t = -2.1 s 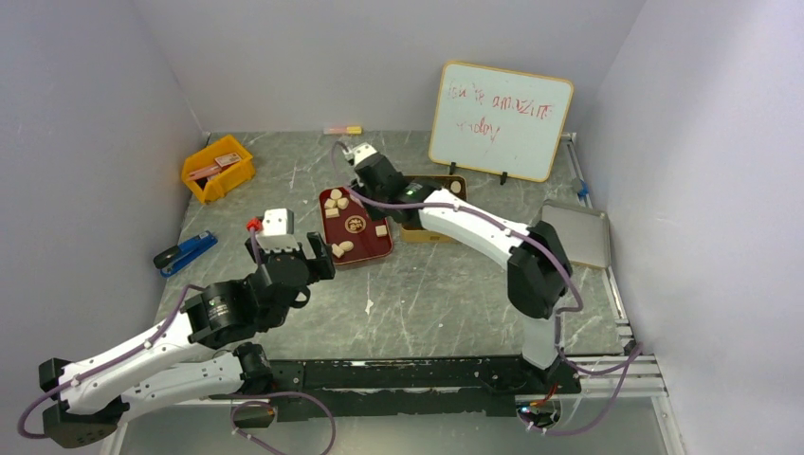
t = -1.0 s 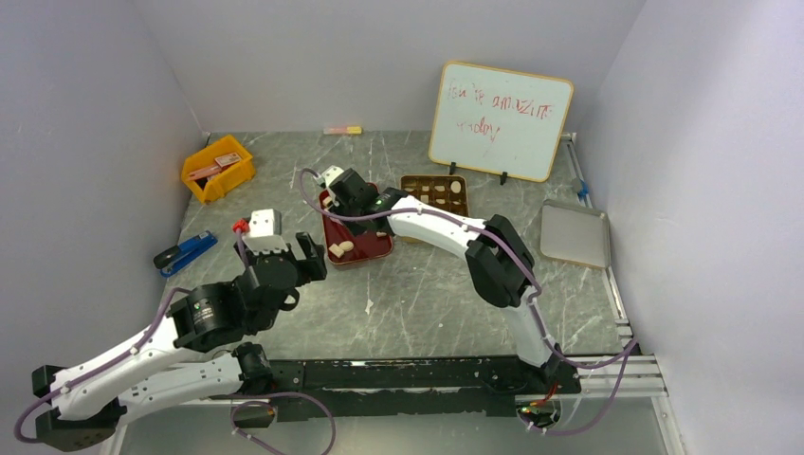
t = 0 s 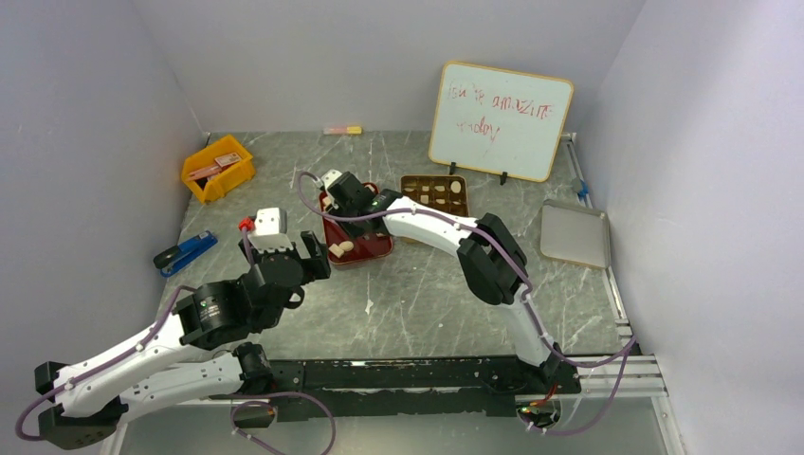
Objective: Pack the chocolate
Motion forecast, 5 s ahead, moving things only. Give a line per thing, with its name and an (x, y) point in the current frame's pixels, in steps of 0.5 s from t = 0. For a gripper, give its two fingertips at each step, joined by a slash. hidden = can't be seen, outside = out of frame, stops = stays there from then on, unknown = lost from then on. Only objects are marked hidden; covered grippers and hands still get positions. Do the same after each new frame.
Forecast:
pink-tipped tongs: (348, 226) (347, 225) (348, 225) (354, 219) (387, 203) (404, 203) (412, 208) (421, 213) stops
square white chocolate: hidden hidden (327, 209) (331, 201) (367, 179) (386, 176) (396, 182) (406, 187) stops
robot's right gripper: (350, 231)/(358, 223) (350, 230)/(354, 226) (355, 234)/(359, 230) (360, 227)/(364, 223) (391, 212)/(396, 209) (422, 214)/(428, 211) (428, 222)/(433, 220) stops

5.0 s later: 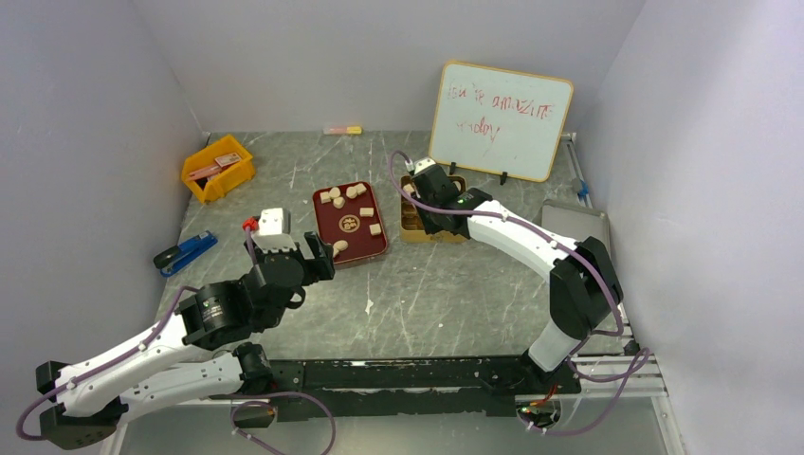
pink-tipped tongs: (423, 215) (423, 215) (423, 215) (423, 215) (423, 214) (401, 209) (377, 222) stops
robot's right gripper: (429, 223)/(434, 220) (428, 223)/(435, 220) (428, 223)/(435, 220) (427, 223)/(435, 220) (425, 223)/(433, 220) (402, 215)/(409, 211) (384, 231)/(391, 227) stops

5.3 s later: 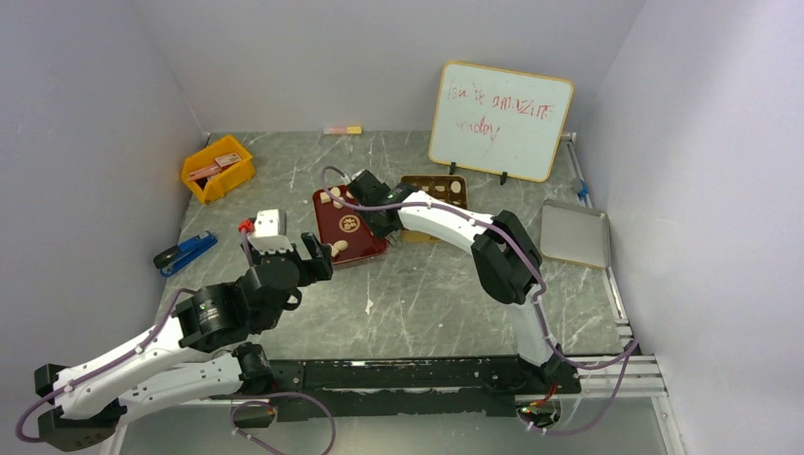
pink-tipped tongs: (374, 224) (371, 229) (363, 242) (355, 256) stops
robot's right gripper: (382, 232)/(387, 228) (381, 239)/(386, 235) (373, 261)/(378, 255) (367, 271)/(374, 263) (363, 274)/(371, 267) (359, 273)/(367, 265) (363, 269)/(370, 261) stops

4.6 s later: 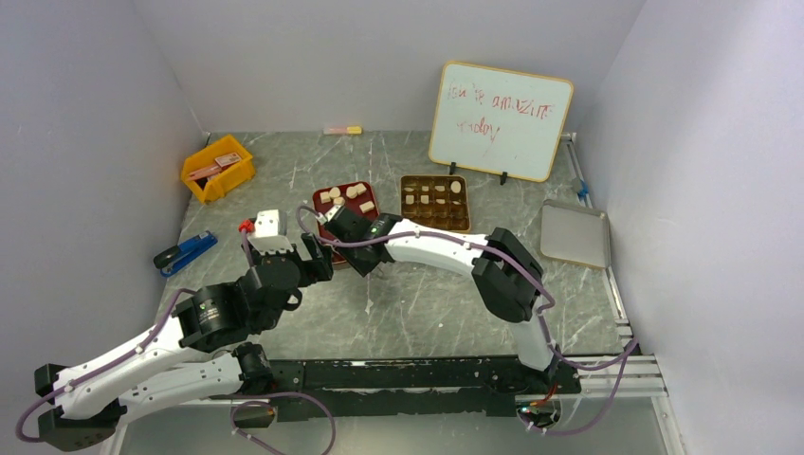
pink-tipped tongs: (352, 260) (353, 258) (353, 255) (358, 241) (361, 231) (360, 240) (358, 244) (356, 244) (357, 242) (360, 231) (402, 218)
robot's right gripper: (364, 267)/(372, 259) (363, 263)/(371, 256) (363, 261)/(369, 256) (364, 248)/(369, 243) (371, 239)/(376, 234) (368, 250)/(375, 244) (369, 252)/(377, 245) (366, 252)/(374, 246) (366, 248)/(369, 245) (369, 242)/(373, 239) (404, 228)/(409, 226)

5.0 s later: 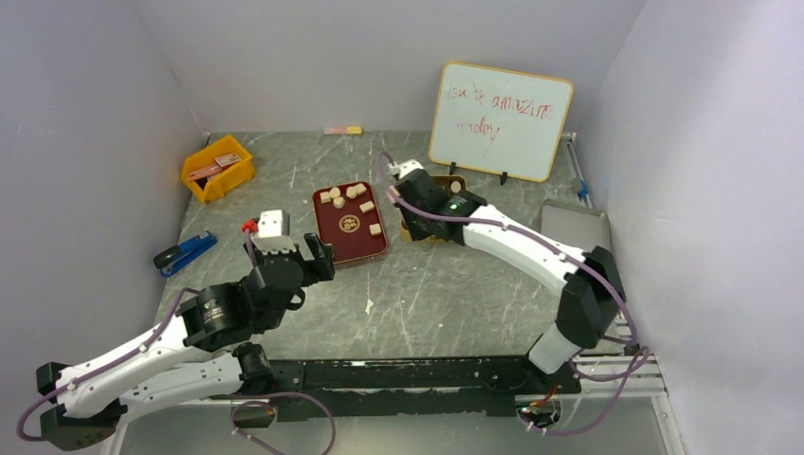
pink-tipped tongs: (407, 216) (440, 227) (455, 233) (461, 237) (462, 240) (464, 242) (450, 230) (436, 216) (385, 211) (360, 217) (353, 220)
robot's right gripper: (413, 228)/(418, 226) (449, 238)/(454, 236) (463, 246)/(468, 245) (467, 251)/(472, 250) (469, 256)/(474, 255) (466, 258)/(476, 256) (465, 249)/(472, 248) (448, 226)/(454, 225) (389, 223)/(394, 220) (363, 228)/(368, 225) (360, 231)/(368, 226)

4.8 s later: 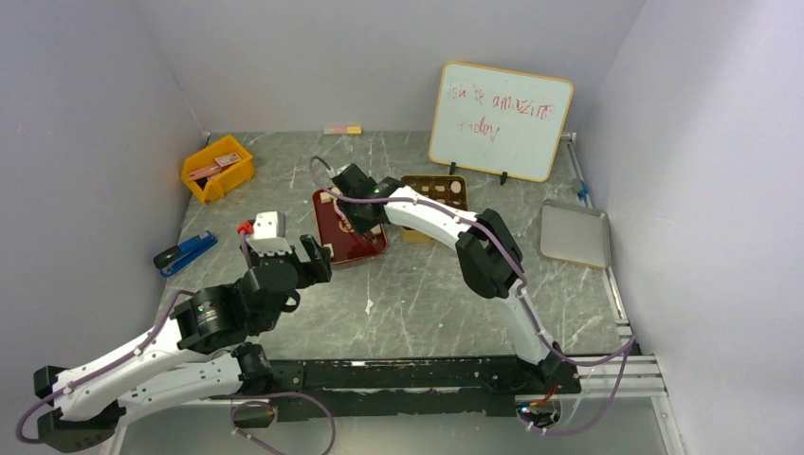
pink-tipped tongs: (354, 220) (352, 220) (351, 220) (352, 220) (360, 219) (393, 226) (426, 234) (440, 237) (448, 238) stops
round white chocolate: (338, 202) (336, 201) hidden hidden hidden hidden hidden hidden (440, 201) stops
robot's right gripper: (360, 230)/(367, 225) (358, 232)/(367, 227) (354, 231)/(363, 225) (358, 231)/(364, 227) (363, 227)/(370, 223) (387, 230)/(394, 226) (432, 244)/(441, 241) (456, 253)/(465, 251) stops

